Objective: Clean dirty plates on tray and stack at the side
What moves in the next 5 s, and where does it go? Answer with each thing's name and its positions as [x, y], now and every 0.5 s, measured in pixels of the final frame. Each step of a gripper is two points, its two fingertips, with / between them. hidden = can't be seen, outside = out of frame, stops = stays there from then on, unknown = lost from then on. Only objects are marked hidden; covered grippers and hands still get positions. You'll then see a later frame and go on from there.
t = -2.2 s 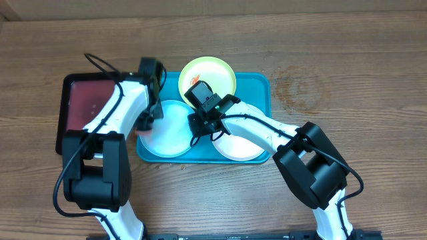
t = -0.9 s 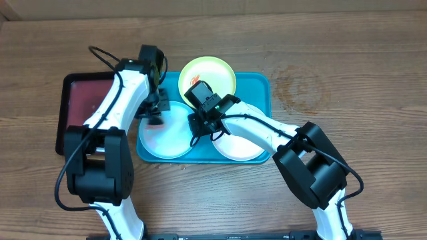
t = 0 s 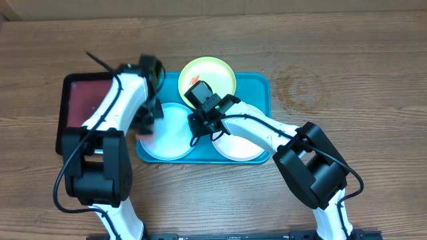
light blue plate: [168, 131] [171, 124] [165, 110] [159, 96] [198, 83] [275, 81] [307, 89] [307, 93] stops
pink and green sponge: [145, 133] [115, 107] [104, 114] [94, 121] [90, 123] [90, 123] [92, 121] [97, 119] [104, 117] [109, 115] [110, 115]
robot's left gripper: [141, 124]/[142, 123] [106, 98]/[107, 98] [92, 111]/[92, 111] [82, 118]/[83, 117] [84, 118]/[84, 117] [83, 116]/[84, 116] [84, 115]/[85, 115] [91, 111]/[92, 111] [103, 107]/[103, 107] stops
robot's right gripper: [200, 127]/[201, 127] [200, 112]/[200, 112] [198, 82]/[198, 82] [189, 83]/[189, 83] [221, 81]/[221, 81] [326, 79]/[326, 79] [335, 95]/[338, 97] [299, 65]/[318, 71] [232, 72]/[250, 74] [224, 87]/[234, 89] [222, 89]/[236, 91]

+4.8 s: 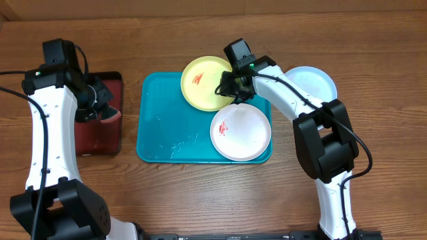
yellow plate: [209, 83] [210, 84] [205, 86] [200, 89] [187, 108] [177, 131] [179, 127] stops
pink and green sponge: [109, 115] [110, 115] [110, 115] [111, 115] [116, 113] [135, 115] [158, 126] [170, 131] [163, 134] [160, 131] [177, 125]
robot's left gripper: [104, 106]/[105, 106] [104, 106]/[105, 106] [104, 106]/[105, 106] [105, 106]/[105, 106] [109, 105]/[109, 105] [134, 107]/[134, 107] [166, 119]/[166, 119] [171, 122]/[171, 122] [170, 126]/[170, 125] [154, 117]/[154, 117] [175, 119]/[175, 119]
robot's right gripper: [224, 90]/[234, 92] [229, 79]/[244, 81] [233, 86]/[244, 90] [233, 92]/[234, 92] [216, 103]/[216, 103] [205, 119]/[205, 119] [207, 114]/[207, 114] stops

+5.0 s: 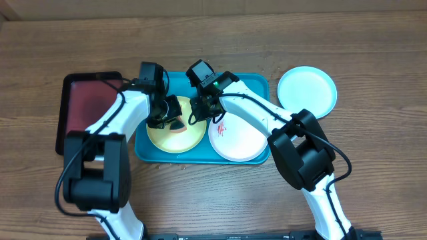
yellow plate: [176, 125] [176, 125] [175, 124] [180, 91] [185, 59] [196, 50] [234, 46] [285, 55] [296, 74] [307, 92] [307, 92]
pink and green sponge: [177, 125] [160, 131] [130, 102] [116, 113] [103, 124] [102, 126] [100, 125] [97, 121] stops
robot's left gripper: [175, 119]/[175, 119] [152, 125]/[152, 125] [119, 95]/[119, 95] [90, 112]/[90, 112] [98, 119]/[99, 119] [90, 126]/[107, 111] [76, 114]/[98, 94] [83, 102]/[94, 91] [94, 100]/[107, 88] stops
robot's right gripper: [205, 113]/[205, 113] [205, 113]/[205, 113] [204, 113]/[204, 113] [210, 73]/[210, 73] [209, 58]/[209, 58] [211, 50]/[211, 50] [261, 41]/[261, 41] [355, 68]/[355, 68] [344, 97]/[351, 101] [291, 93]/[306, 98] [263, 113]/[280, 110]

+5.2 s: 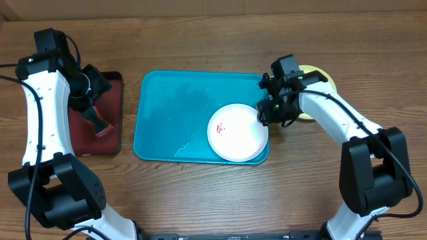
white plate: [238, 133] [238, 133] [226, 132] [219, 132] [216, 129] [209, 124] [205, 122] [200, 121] stops
pink and green sponge: [97, 121] [97, 121] [97, 121] [97, 121] [97, 121] [98, 122] [98, 123] [99, 123] [101, 124] [104, 125] [117, 114]
robot's left gripper: [95, 102]/[109, 89] [95, 102]/[109, 89] [95, 102]/[109, 89] [95, 101]/[109, 89] [95, 101]/[109, 88] [99, 105]/[111, 94] [91, 121]/[104, 109] [94, 127]/[105, 116] [89, 126]/[100, 116] [100, 123]/[101, 123] [87, 108]/[87, 108]
robot's right gripper: [260, 120]/[274, 116] [255, 124]/[268, 120] [245, 131]/[255, 128] [247, 129]/[257, 130] [240, 139]/[247, 141] [236, 126]/[236, 126] [229, 115]/[231, 115] [227, 122]/[236, 121] stops

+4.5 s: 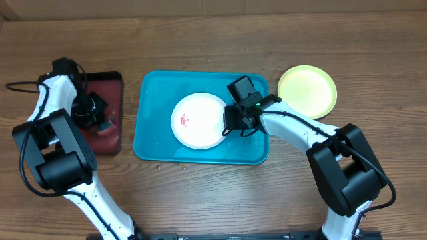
pink and green sponge: [104, 125] [117, 114] [129, 102] [142, 91] [158, 101] [175, 112] [191, 122] [191, 128] [183, 119] [191, 127] [169, 120]
robot's left gripper: [100, 123]/[101, 123] [87, 108]/[87, 108] [101, 109]/[101, 109] [144, 86]/[144, 86] [196, 112]/[196, 112] [184, 121]/[184, 121] [195, 114]/[195, 114] [190, 122]/[191, 122] [176, 110]/[176, 110] [197, 122]/[197, 122] [173, 120]/[173, 120]

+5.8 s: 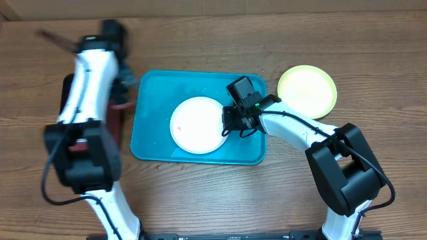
pink and green sponge: [120, 100] [112, 113] [103, 127] [104, 128] [104, 129] [112, 123] [125, 112] [139, 101] [162, 118] [185, 135] [189, 126]
robot's left gripper: [115, 95]/[115, 95] [100, 115]/[100, 115] [102, 115]/[103, 115] [89, 131]/[107, 119] [97, 129]/[103, 125] [103, 130]/[103, 130] [89, 107]/[89, 107] [138, 99]/[138, 99] [186, 122]/[186, 122] [182, 127]/[182, 127] [177, 114]/[177, 114]

